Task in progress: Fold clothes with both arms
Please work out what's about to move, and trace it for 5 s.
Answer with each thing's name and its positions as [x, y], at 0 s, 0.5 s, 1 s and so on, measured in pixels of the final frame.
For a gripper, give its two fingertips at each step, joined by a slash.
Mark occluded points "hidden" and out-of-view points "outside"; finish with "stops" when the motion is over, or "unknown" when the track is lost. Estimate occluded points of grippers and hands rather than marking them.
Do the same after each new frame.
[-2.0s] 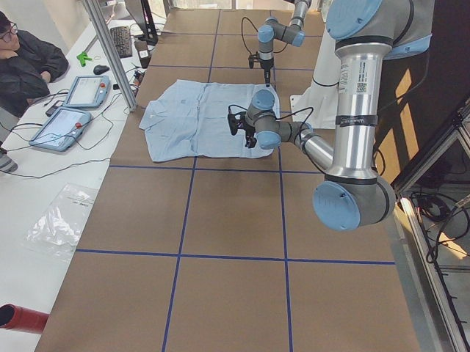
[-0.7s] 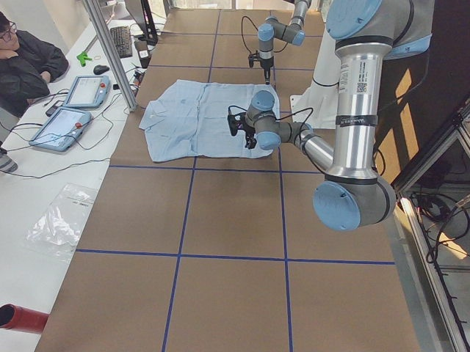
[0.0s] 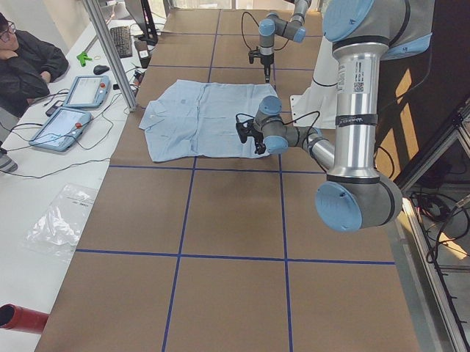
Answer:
robot's left gripper: [255, 152]/[249, 136] [258, 151]/[252, 134] [258, 150]/[252, 134] [258, 150]/[252, 134] [258, 150]/[252, 134] [258, 150]/[252, 134] [258, 150]/[252, 134] [258, 150]/[252, 134] [259, 150]/[252, 134] [268, 152]/[261, 137] [269, 149]/[262, 136]

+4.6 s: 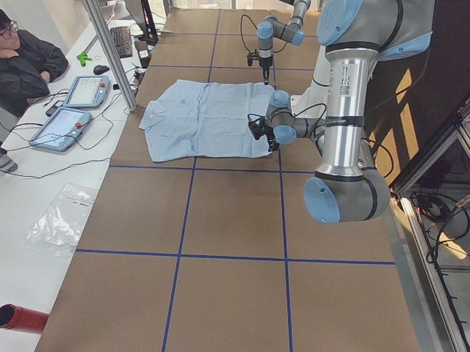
robot's left gripper: [269, 150]/[262, 136] [268, 151]/[262, 138] [267, 158]/[263, 145] [267, 158]/[264, 147] [267, 157]/[264, 150] [265, 153]/[265, 153] [268, 148]/[268, 148] [268, 147]/[268, 147] [261, 146]/[261, 145] [258, 143]/[258, 143] [253, 138]/[253, 138]
robot's right gripper: [267, 85]/[267, 84] [266, 84]/[266, 84] [266, 84]/[266, 84] [266, 84]/[266, 84] [265, 84]/[265, 83] [265, 83]/[265, 83] [264, 80]/[264, 80] [259, 75]/[259, 75] [254, 71]/[254, 71] [251, 67]/[251, 67] [247, 64]/[247, 64]

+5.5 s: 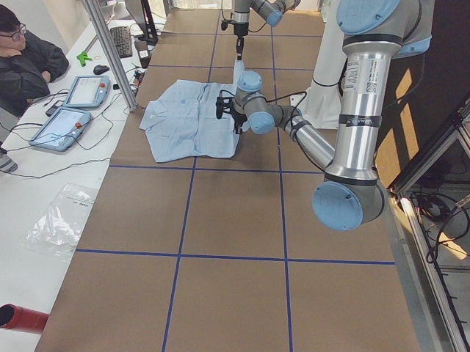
light blue shirt: [195, 119] [190, 119] [186, 119] [181, 119] stops
robot's left gripper: [233, 131]/[233, 131] [203, 127]/[203, 127] [179, 128]/[179, 127] [160, 134]/[160, 134] [152, 141]/[152, 140] [155, 138]/[155, 138] [155, 138]/[155, 138] [153, 141]/[153, 129] [157, 139]/[157, 121] [158, 137]/[159, 119] [158, 136]/[159, 118]
robot's right gripper: [239, 60]/[239, 60] [223, 57]/[223, 57] [202, 61]/[202, 61] [186, 64]/[186, 64] [182, 67]/[182, 67] [181, 66]/[181, 66] [180, 67]/[180, 66] [178, 68]/[183, 64] [193, 75]/[198, 69] [206, 84]/[210, 78] [210, 85]/[212, 82]

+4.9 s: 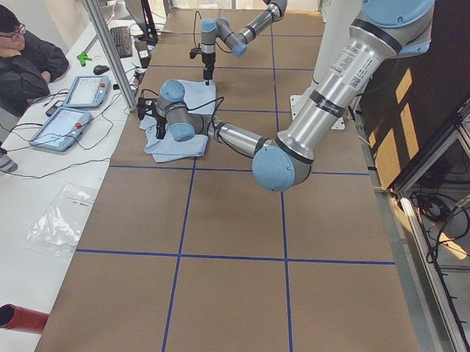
light blue shirt: [180, 120] [181, 119] [188, 114] [208, 99] [227, 94] [246, 91] stops
robot's left gripper: [158, 136]/[159, 118] [159, 136]/[159, 118] [159, 136]/[159, 117] [161, 136]/[161, 117] [164, 133]/[163, 115] [169, 131]/[168, 112] [185, 127]/[184, 108] [219, 121]/[216, 105] [233, 122]/[230, 109] [234, 124]/[231, 113] [237, 124]/[235, 114]
robot's right gripper: [209, 86]/[212, 81] [212, 83]/[212, 83] [221, 75]/[221, 75] [241, 66]/[241, 66] [276, 60]/[276, 60] [300, 63]/[299, 62] [290, 63]/[287, 61] [266, 56]/[265, 54] [260, 55]/[259, 53] stops

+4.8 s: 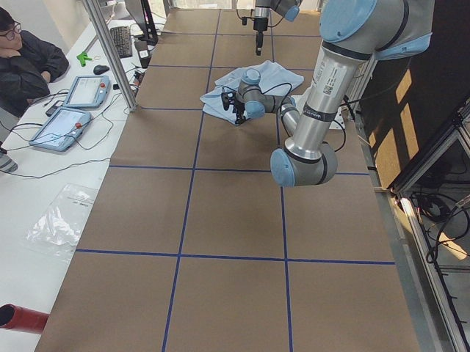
light blue shirt: [250, 91] [250, 91] [250, 91] [249, 92] [245, 94] [241, 97] [232, 101] [222, 105] [218, 106] stops
robot's left gripper: [236, 124]/[234, 113] [237, 123]/[235, 114] [237, 123]/[235, 114] [236, 123]/[235, 115] [232, 119]/[232, 118] [209, 121]/[209, 121] [180, 121]/[180, 121] [166, 116]/[167, 116] [168, 118]/[170, 105] [184, 119]/[186, 103] [193, 119]/[195, 102]
robot's right gripper: [259, 56]/[258, 53] [258, 56]/[257, 53] [258, 56]/[257, 53] [258, 56]/[257, 54] [257, 57]/[257, 54] [257, 57]/[257, 54] [255, 57]/[255, 54] [252, 59]/[252, 55] [250, 64]/[249, 60] [250, 80]/[249, 73] [255, 92]/[252, 82]

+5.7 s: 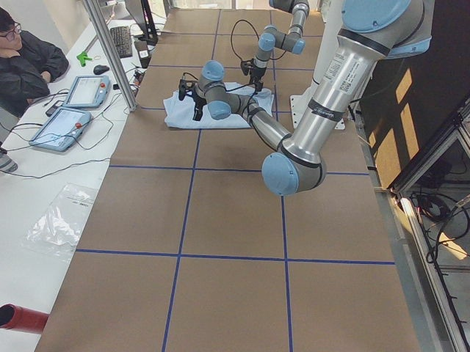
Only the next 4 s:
robot's left gripper: [195, 119]/[196, 103] [197, 118]/[197, 101] [199, 116]/[199, 99] [209, 116]/[209, 99] [235, 114]/[231, 99] [257, 123]/[253, 109] [266, 125]/[261, 112] [267, 126]/[263, 114] [268, 127]/[264, 116]
robot's right gripper: [255, 94]/[250, 83] [248, 87]/[243, 77] [239, 77]/[234, 66] [238, 73]/[233, 63] [241, 70]/[236, 62] stops

